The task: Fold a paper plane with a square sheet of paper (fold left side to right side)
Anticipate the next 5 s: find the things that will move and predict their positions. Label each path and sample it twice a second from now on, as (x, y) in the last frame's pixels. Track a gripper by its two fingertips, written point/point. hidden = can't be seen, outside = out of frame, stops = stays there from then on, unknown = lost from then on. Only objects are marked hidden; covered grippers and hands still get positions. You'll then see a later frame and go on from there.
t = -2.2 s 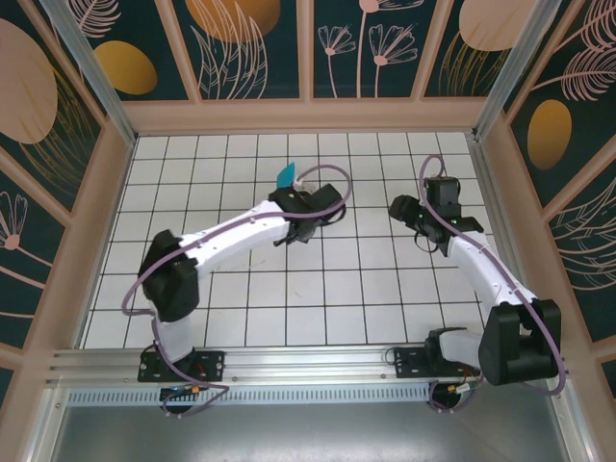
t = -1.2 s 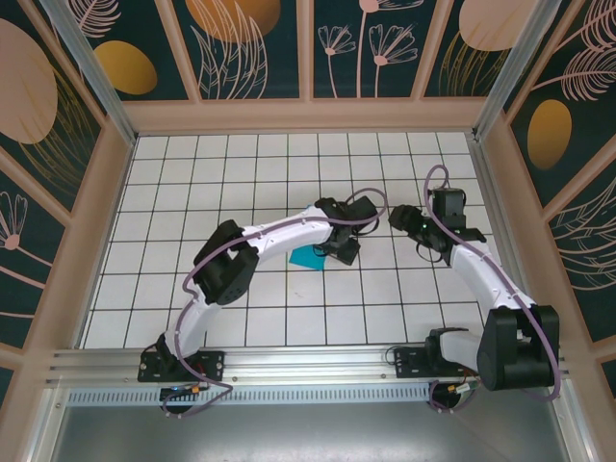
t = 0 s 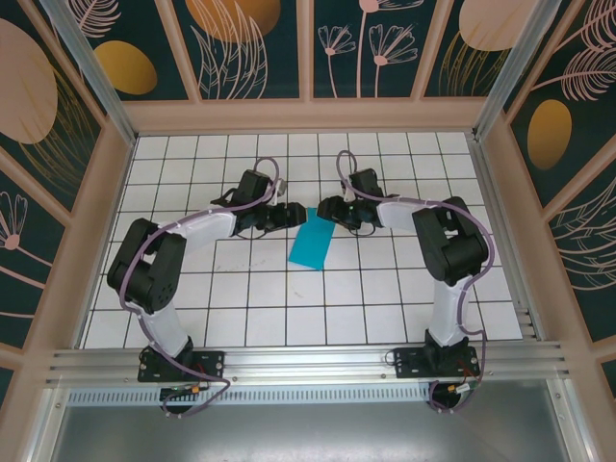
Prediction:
robot's left gripper: (288, 222)/(304, 218) (289, 233)/(304, 229) (293, 238)/(306, 234) (299, 241)/(307, 239) (301, 246)/(303, 245) (302, 243)/(303, 243) (303, 243)/(303, 243) (303, 243)/(303, 243) (303, 243)/(303, 243) (294, 247)/(302, 243) (291, 222)/(298, 219)
robot's right gripper: (319, 214)/(333, 219) (319, 214)/(333, 219) (319, 214)/(333, 219) (319, 215)/(332, 219) (317, 213)/(334, 217) (323, 242)/(344, 235) (297, 280)/(317, 263) (297, 269)/(312, 256) (302, 261)/(306, 258) stops

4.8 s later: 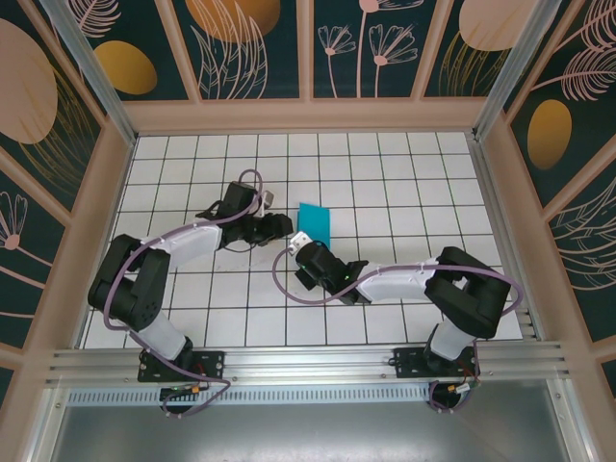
robot's left gripper: (282, 236)/(293, 231) (301, 214)/(306, 212) (303, 226)/(308, 224) stops
robot's right gripper: (304, 259)/(304, 258) (304, 259)/(305, 259) (306, 259)/(306, 259) (311, 249)/(311, 248) (319, 246)/(319, 246) (323, 245)/(324, 245) stops

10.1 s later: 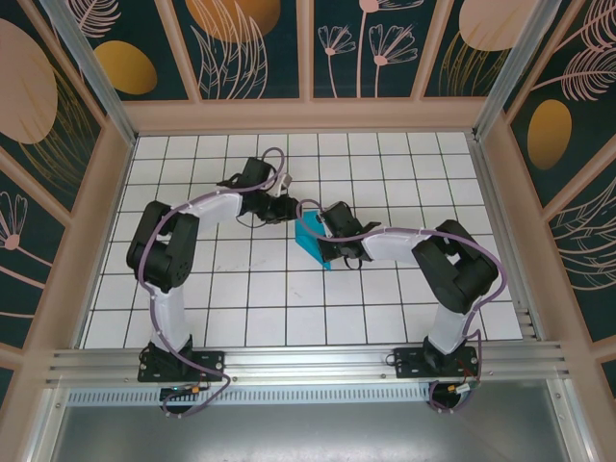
robot's left gripper: (295, 217)/(301, 216) (308, 233)/(314, 231) (309, 238)/(315, 236) (306, 242)/(312, 240) (306, 242)/(312, 240) (306, 242)/(312, 240) (306, 242)/(312, 240) (306, 242)/(312, 240) (306, 242)/(312, 240) (305, 239)/(311, 238) (314, 237)/(320, 236)
robot's right gripper: (326, 246)/(326, 246) (325, 246)/(325, 246) (324, 245)/(325, 245) (324, 245)/(324, 245) (320, 237)/(332, 234) (310, 254)/(317, 253) (312, 261)/(319, 261) (313, 264)/(320, 264) (316, 267)/(322, 266) (323, 267)/(323, 267) (323, 268)/(324, 268)

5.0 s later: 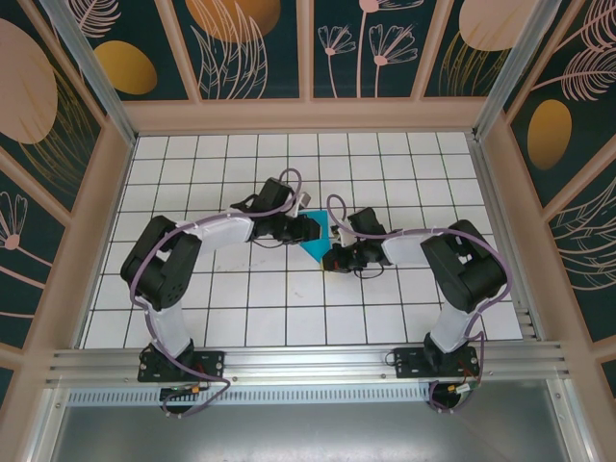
robot's left gripper: (314, 237)/(320, 236) (321, 248)/(326, 246) (318, 254)/(324, 253) (316, 254)/(321, 253) (295, 238)/(300, 236) (285, 228)/(290, 226) (310, 247)/(315, 246) stops
robot's right gripper: (323, 268)/(324, 268) (323, 268)/(324, 268) (323, 268)/(324, 268) (324, 268)/(324, 268) (324, 268)/(324, 268) (324, 267)/(324, 268) (324, 267)/(324, 267) (330, 264)/(330, 264) (319, 256)/(319, 256) (321, 260)/(321, 260) (330, 271)/(330, 271)

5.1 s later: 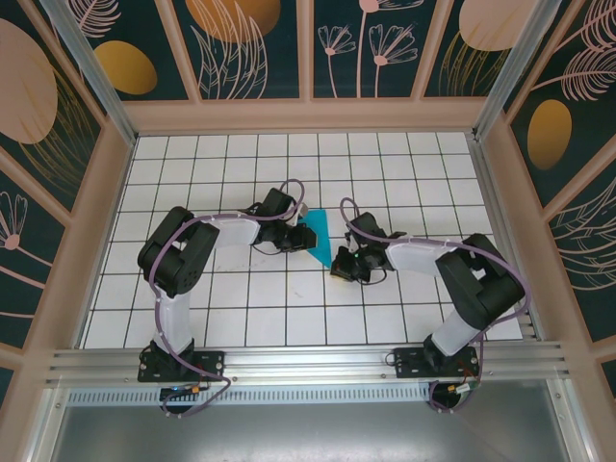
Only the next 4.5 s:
robot's left gripper: (310, 246)/(315, 245) (310, 246)/(315, 245) (310, 246)/(315, 245) (310, 246)/(315, 245) (307, 232)/(318, 230) (286, 228)/(298, 223) (294, 236)/(304, 231) (304, 235)/(307, 233) stops
robot's right gripper: (333, 274)/(334, 274) (323, 255)/(324, 255) (326, 263)/(326, 263) (329, 265)/(330, 265) (340, 246)/(350, 249) (327, 238)/(339, 239) (328, 239)/(335, 239) (329, 239)/(336, 240) (312, 245)/(326, 241) (308, 250)/(324, 246)

